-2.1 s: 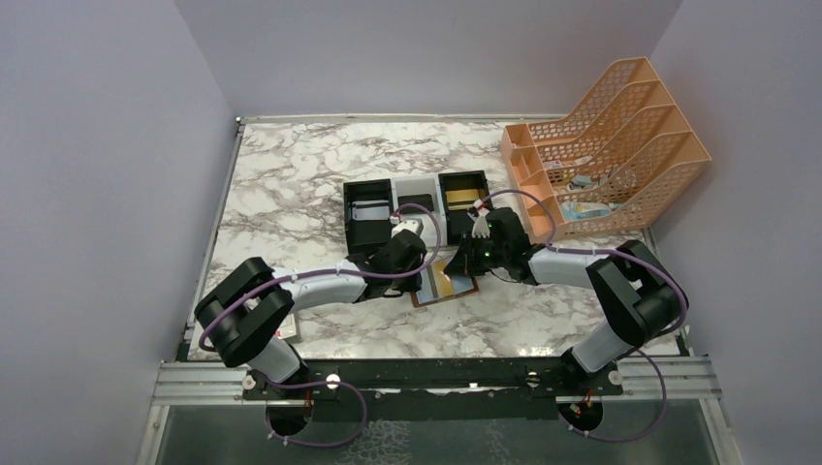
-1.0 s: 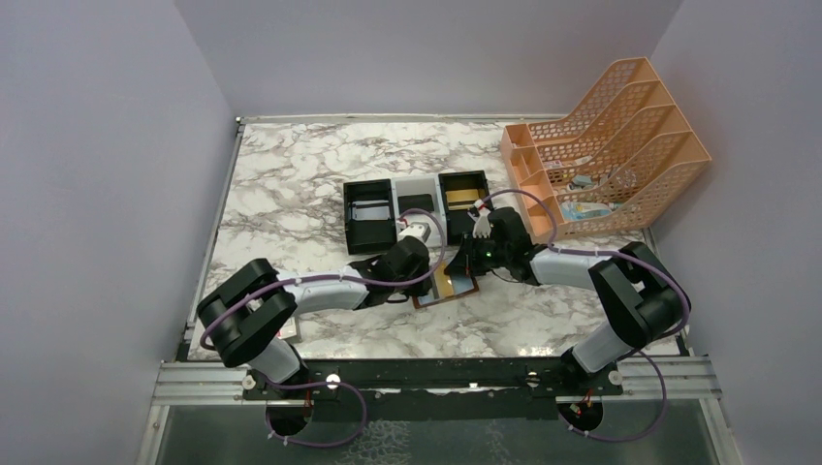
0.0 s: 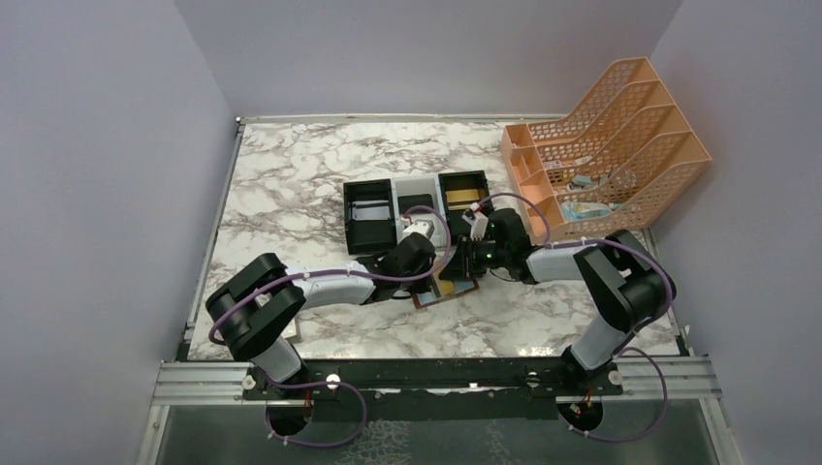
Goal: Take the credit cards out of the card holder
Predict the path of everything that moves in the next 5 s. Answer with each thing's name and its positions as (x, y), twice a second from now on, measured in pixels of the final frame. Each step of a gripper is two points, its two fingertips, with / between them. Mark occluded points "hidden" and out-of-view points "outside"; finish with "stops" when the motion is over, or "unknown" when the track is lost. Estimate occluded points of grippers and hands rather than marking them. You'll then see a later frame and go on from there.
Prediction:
gold credit card with black stripe: (444, 280) (449, 275) (454, 270) (459, 266) (455, 280) (462, 254) (493, 231) (502, 215) (499, 176) (466, 191) (456, 198)
robot's left gripper: (430, 281)/(431, 281) (430, 281)/(431, 281) (430, 281)/(430, 281) (427, 277)/(429, 277) (415, 266)/(422, 266) (402, 266)/(416, 266) (382, 260)/(412, 260) (369, 261)/(402, 259) (365, 266)/(399, 266) stops
robot's right gripper: (439, 278)/(441, 277) (441, 280)/(441, 280) (452, 270)/(452, 270) (459, 269)/(459, 269) (454, 284)/(454, 284) (464, 256)/(464, 256) (494, 234)/(494, 234) (504, 216)/(504, 216) (504, 174)/(504, 174) (461, 187)/(461, 187) (466, 187)/(466, 187)

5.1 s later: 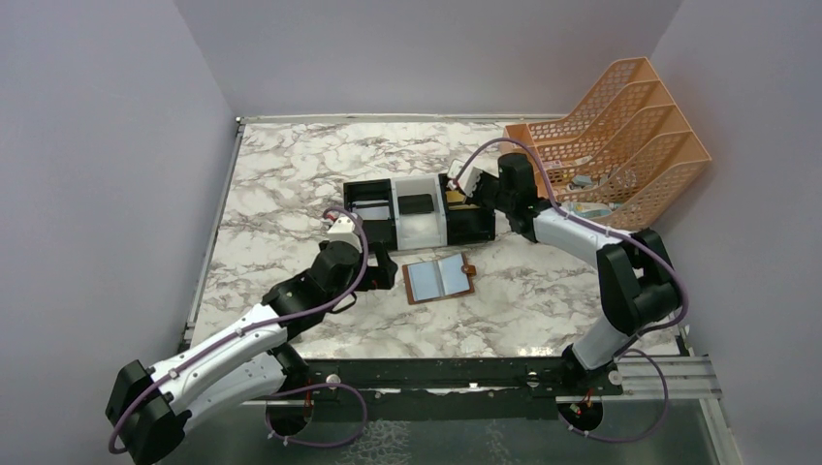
robot's right gripper: (467, 185)/(467, 185) (468, 190)/(468, 190) (465, 187)/(465, 187) (463, 194)/(463, 193) (463, 197)/(464, 195) (462, 207)/(466, 190) (459, 193)/(468, 177) (460, 191)/(460, 191) (463, 210)/(464, 210) stops

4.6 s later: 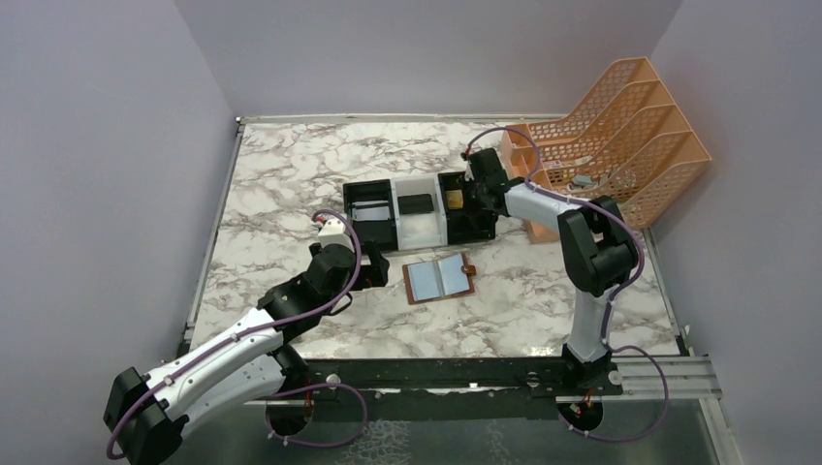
robot's left gripper: (352, 264)/(387, 262) (352, 264)/(387, 262) (352, 264)/(387, 262) (353, 264)/(387, 262) (354, 264)/(388, 261) (355, 265)/(390, 262) (353, 265)/(387, 260) (353, 266)/(387, 261) (359, 269)/(393, 266) (371, 273)/(403, 272) (407, 274)/(432, 279)
robot's right gripper: (463, 210)/(464, 210) (466, 206)/(467, 206) (464, 203)/(465, 203) (464, 202)/(466, 202) (463, 195)/(494, 195) (422, 264)/(444, 257) (413, 276)/(433, 268) (414, 275)/(433, 268) (415, 276)/(422, 273) (424, 277)/(425, 277) (427, 275)/(427, 275)

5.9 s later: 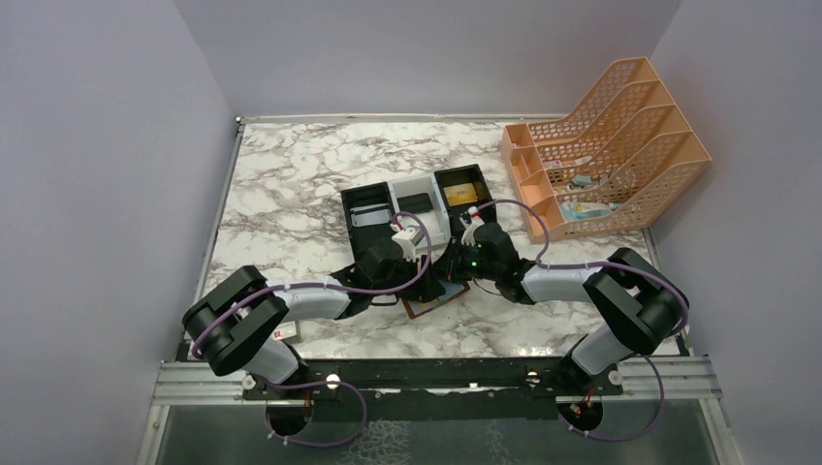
robot's left gripper: (431, 287)/(445, 291) (442, 286)/(455, 289) (452, 284)/(466, 287) (411, 263)/(434, 265) (363, 262)/(392, 257) (355, 262)/(386, 255) (359, 262)/(390, 256) (367, 266)/(398, 263) (368, 263)/(398, 260) (358, 263)/(388, 256) (359, 266)/(390, 260)
robot's right gripper: (426, 273)/(427, 273) (432, 266)/(445, 266) (448, 261)/(463, 260) (442, 267)/(455, 262) (411, 283)/(426, 273) (410, 291)/(428, 278) (408, 286)/(426, 275) (413, 282)/(425, 277) (411, 285)/(429, 274) (403, 281)/(423, 269) (406, 277)/(424, 267)

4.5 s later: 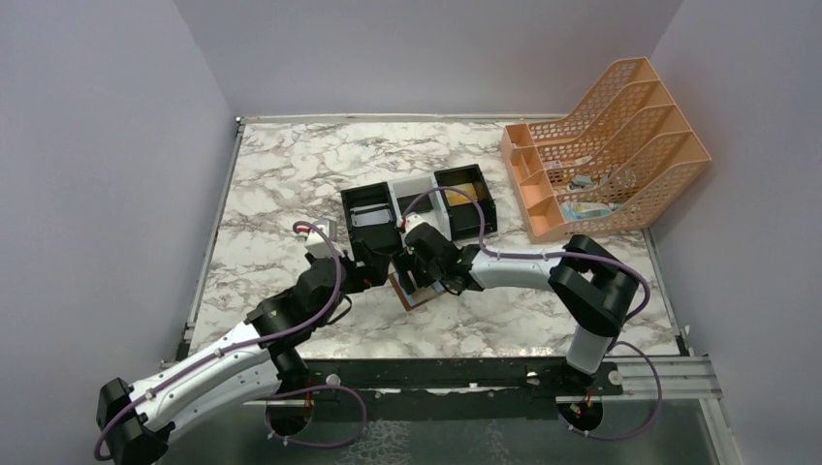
robot's left gripper: (358, 263)/(388, 256) (359, 266)/(390, 260) (376, 268)/(407, 269) (407, 280)/(428, 288) (404, 292)/(421, 292) (413, 289)/(427, 284) (417, 286)/(425, 283) (421, 287)/(423, 287) (416, 282)/(418, 282) (422, 287)/(427, 287) (392, 273)/(409, 270)
robot's right gripper: (403, 281)/(423, 269) (405, 277)/(424, 267) (410, 273)/(425, 267) (410, 273)/(424, 268) (410, 273)/(424, 268) (410, 273)/(423, 268) (410, 272)/(424, 268) (416, 277)/(435, 271) (435, 262)/(460, 257) (447, 259)/(472, 258) (436, 265)/(454, 260)

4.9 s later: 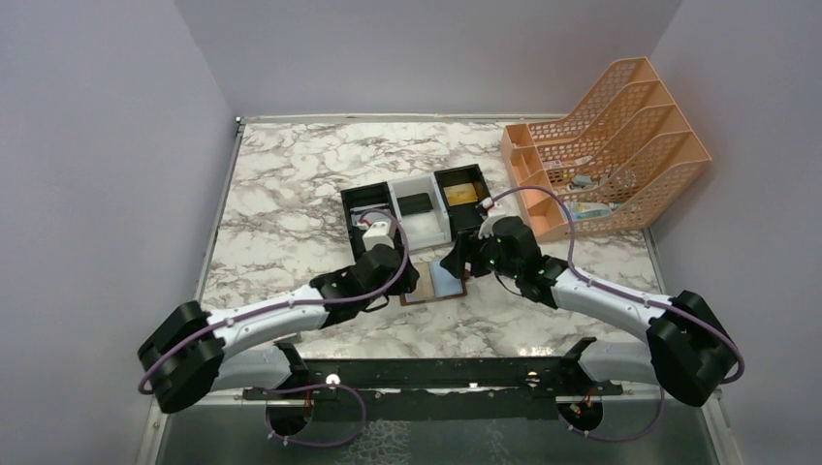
robot's left gripper: (402, 274)/(417, 273) (367, 277)/(386, 273) (369, 278)/(390, 273) (386, 280)/(407, 277) (409, 289)/(426, 287) (423, 288)/(425, 287) (418, 288)/(418, 288) (417, 295)/(421, 296) (432, 297)/(450, 301) (414, 283)/(435, 285) (415, 288)/(431, 290)
robot's right gripper: (441, 263)/(460, 259) (412, 274)/(432, 267) (403, 276)/(426, 267) (409, 270)/(425, 265) (409, 270)/(424, 266) (410, 272)/(427, 268) (429, 261)/(452, 256) (450, 257)/(476, 255) (453, 259)/(478, 258) (442, 274)/(449, 272) (438, 283)/(441, 282)

